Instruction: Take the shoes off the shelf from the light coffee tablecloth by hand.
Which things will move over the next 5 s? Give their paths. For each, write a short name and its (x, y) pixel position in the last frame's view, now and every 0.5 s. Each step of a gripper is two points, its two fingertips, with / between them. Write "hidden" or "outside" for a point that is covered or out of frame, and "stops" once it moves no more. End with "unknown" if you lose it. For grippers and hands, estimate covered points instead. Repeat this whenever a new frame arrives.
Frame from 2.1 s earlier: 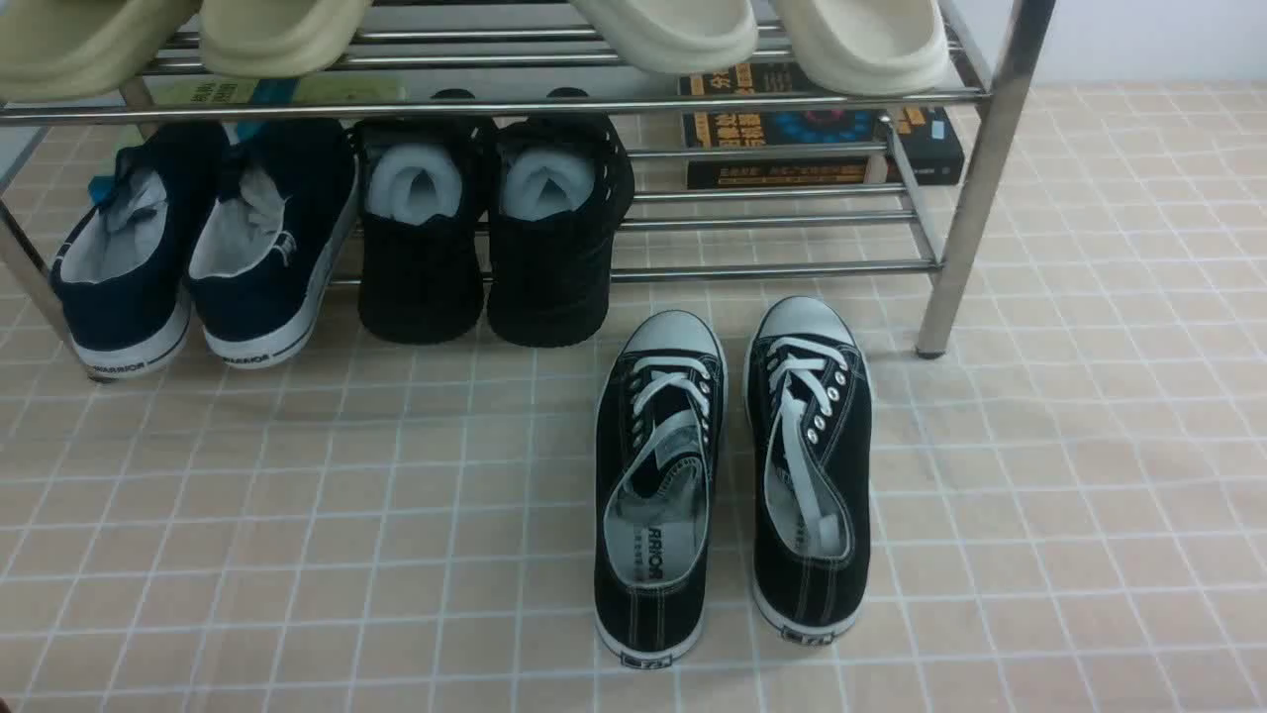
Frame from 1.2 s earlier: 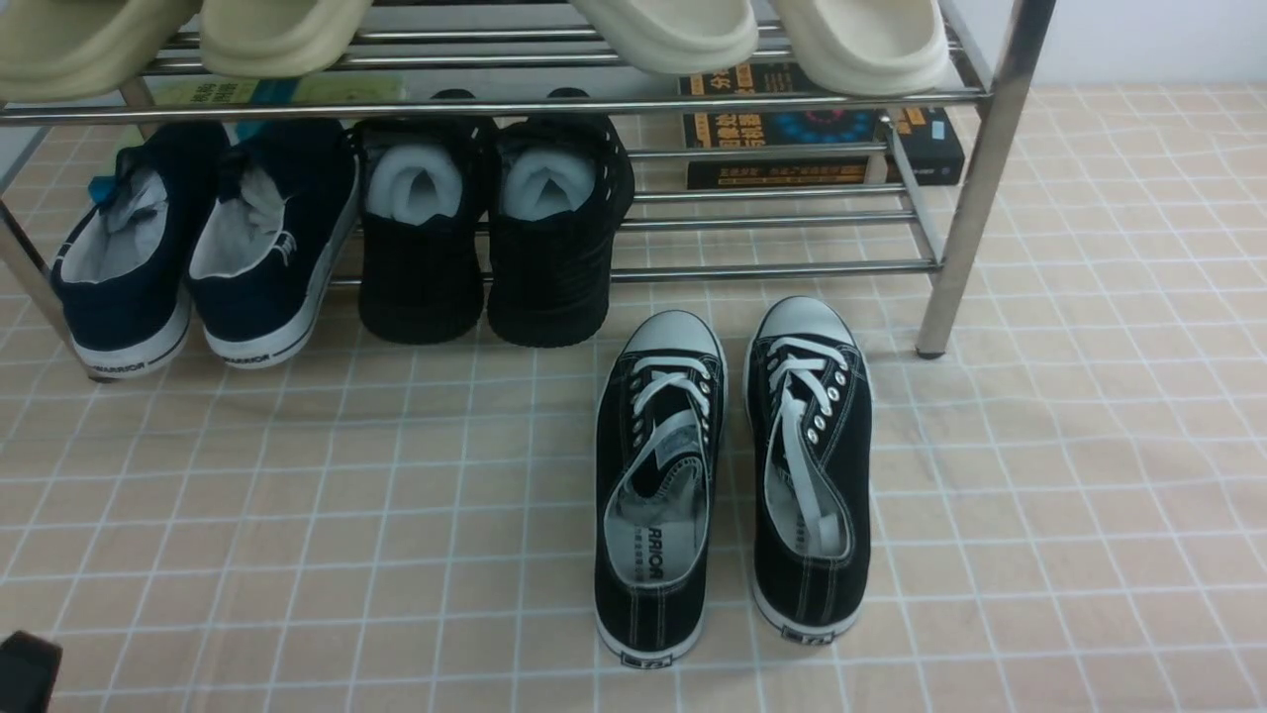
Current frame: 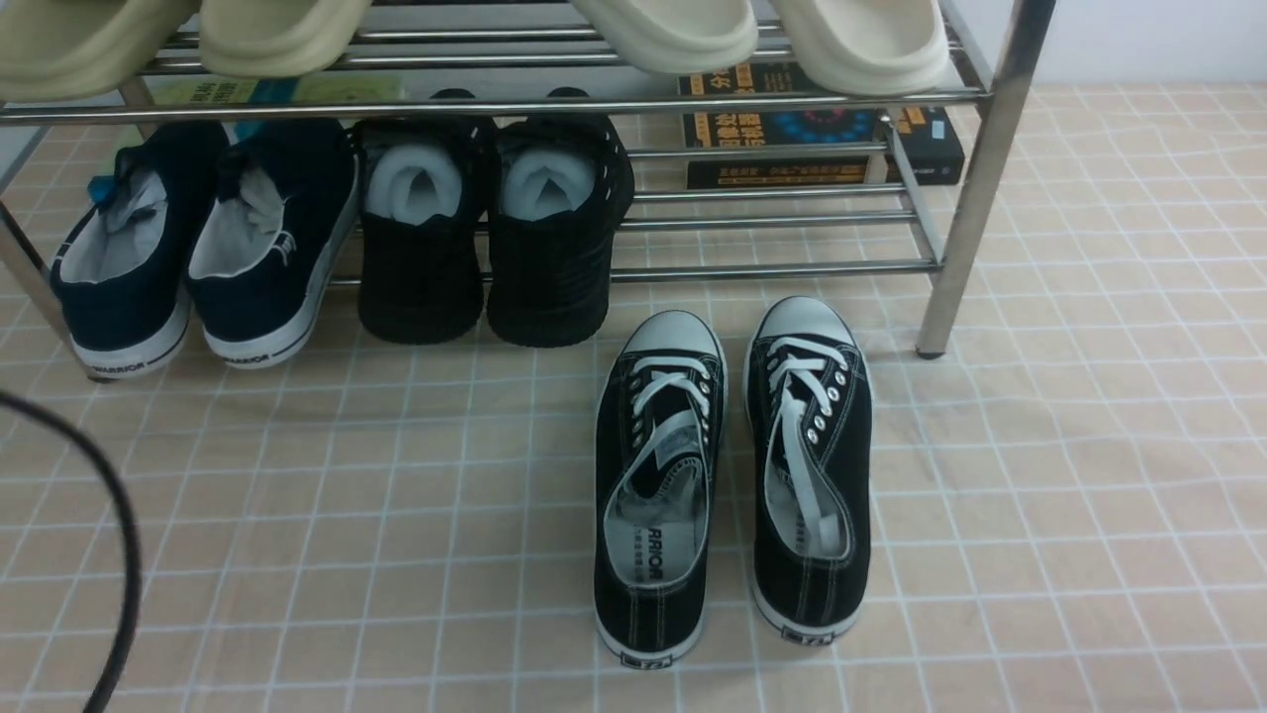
navy slip-on shoe: (135, 246) (135, 246) (135, 244) (135, 242) (103, 249) (56, 307) (36, 415) (61, 480) (89, 511) (93, 523) (93, 523)
robot's left gripper: outside outside outside/(47, 217) (36, 283)/(107, 264) (54, 294)/(61, 292) outside outside outside outside outside (169, 297)/(201, 284)

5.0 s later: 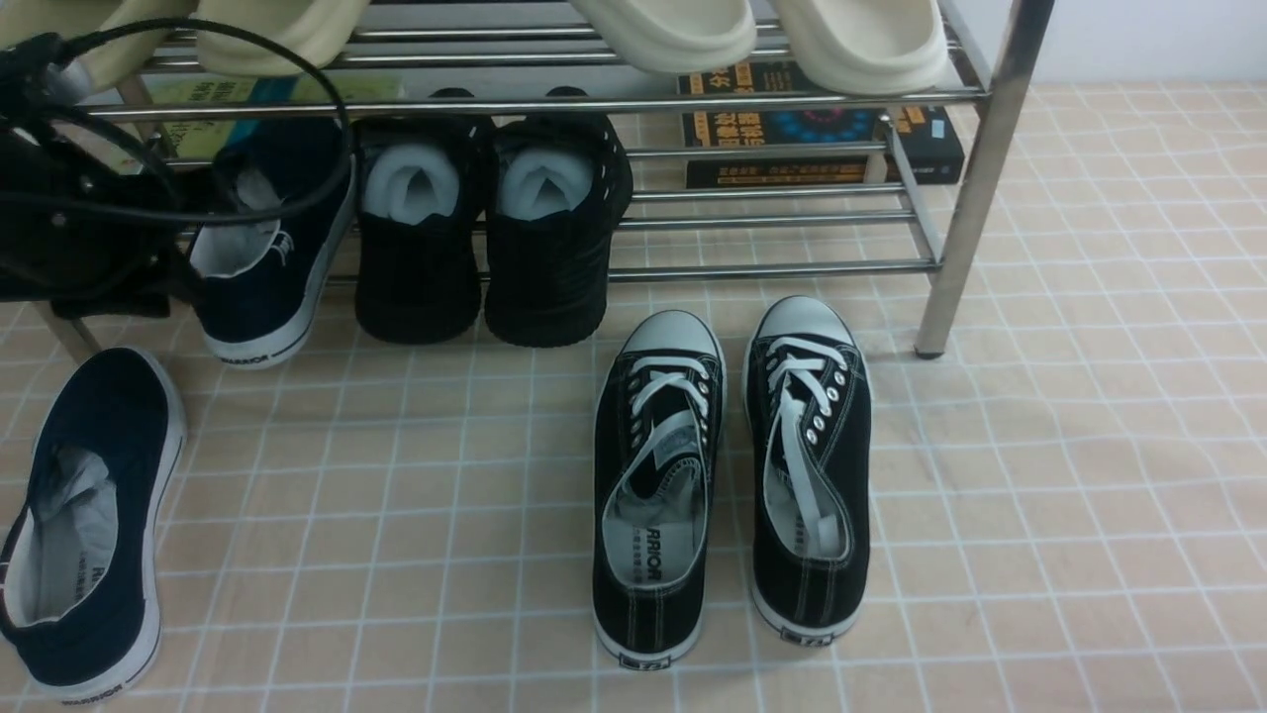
navy slip-on shoe: (271, 238) (271, 236) (247, 335) (222, 434) (215, 474) (222, 476) (228, 477) (228, 477) (228, 477) (273, 471) (290, 484)
robot's left gripper: (169, 297)/(201, 284) (163, 263)/(223, 242) (200, 302)/(204, 300) (88, 501)/(95, 498) (128, 467)/(134, 463) (145, 490)/(193, 459) (67, 384)/(73, 381) (115, 453)/(148, 443) (175, 489)/(223, 477) (231, 468)/(237, 466) (244, 460)/(250, 458)

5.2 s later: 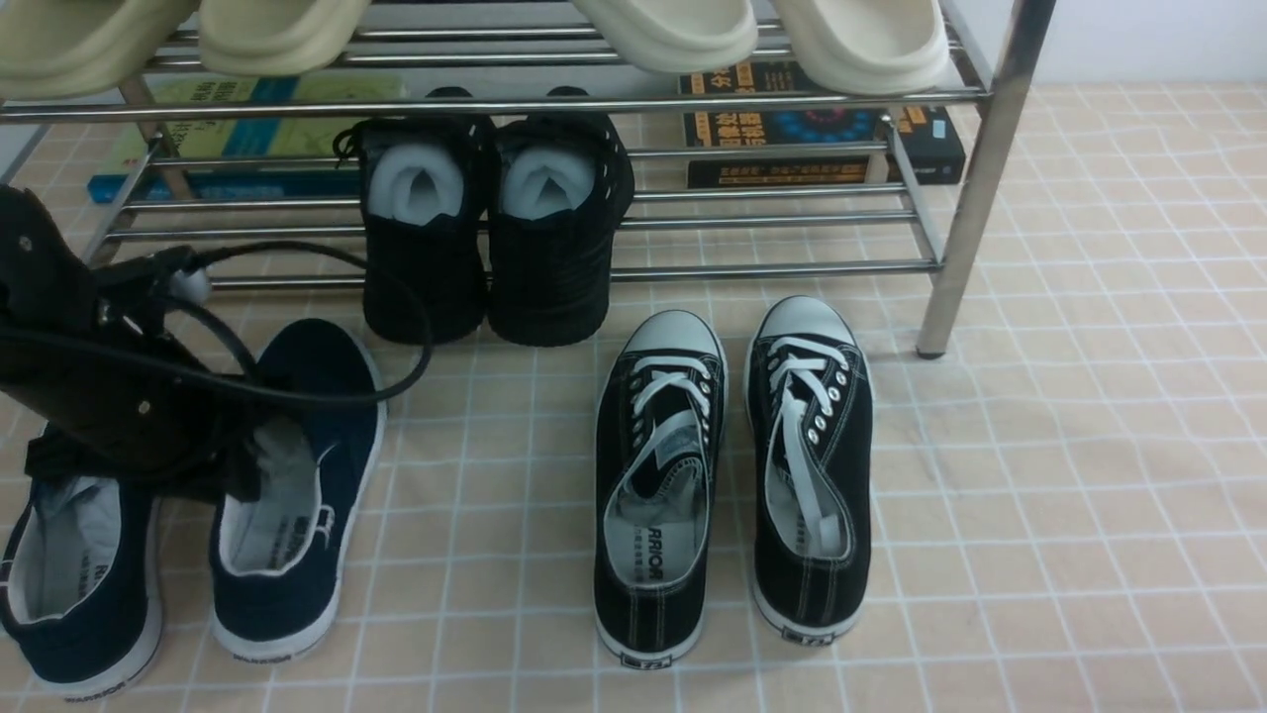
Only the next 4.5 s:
navy slip-on shoe: (297, 489) (244, 481) (247, 493) stops
robot's left gripper: (249, 486)/(255, 485) (194, 472)/(200, 470) (195, 502)/(203, 500) (64, 463)/(125, 455) outside outside outside outside stops

